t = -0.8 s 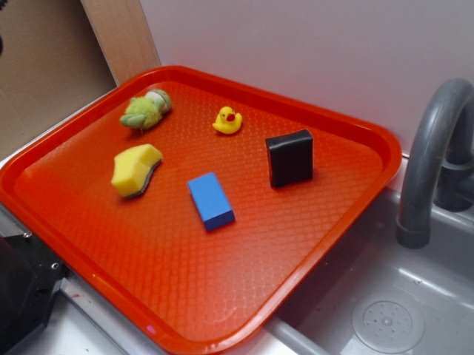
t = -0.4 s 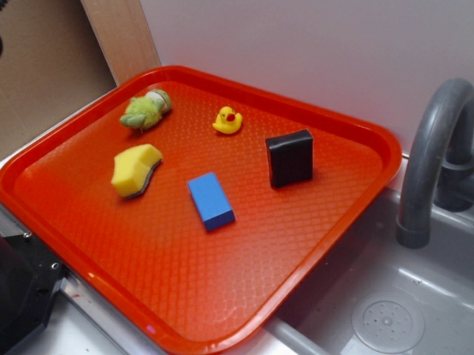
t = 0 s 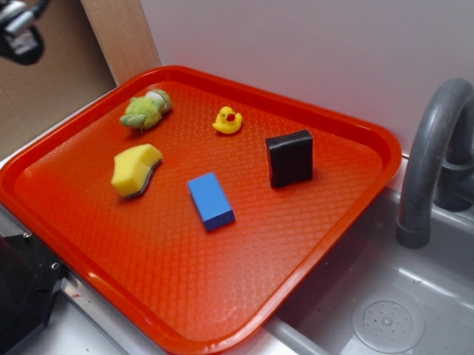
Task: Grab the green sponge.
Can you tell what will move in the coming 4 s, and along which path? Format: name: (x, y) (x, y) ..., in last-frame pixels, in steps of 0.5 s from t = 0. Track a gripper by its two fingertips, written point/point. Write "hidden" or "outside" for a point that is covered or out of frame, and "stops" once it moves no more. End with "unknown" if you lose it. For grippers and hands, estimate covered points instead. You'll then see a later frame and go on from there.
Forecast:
yellow sponge with dark green scouring pad: (136, 170) (136, 170) (136, 170) (136, 170) (136, 170) (135, 170) (130, 169) (102, 113) (63, 62)
robot's right gripper: outside/(30, 56) (27, 51)/(72, 56) (50, 110)/(105, 105) (88, 132)/(143, 124) (101, 159)/(152, 154) (116, 172)/(162, 164) (128, 174)/(157, 173) (112, 118)/(136, 127) (78, 65)/(100, 77)

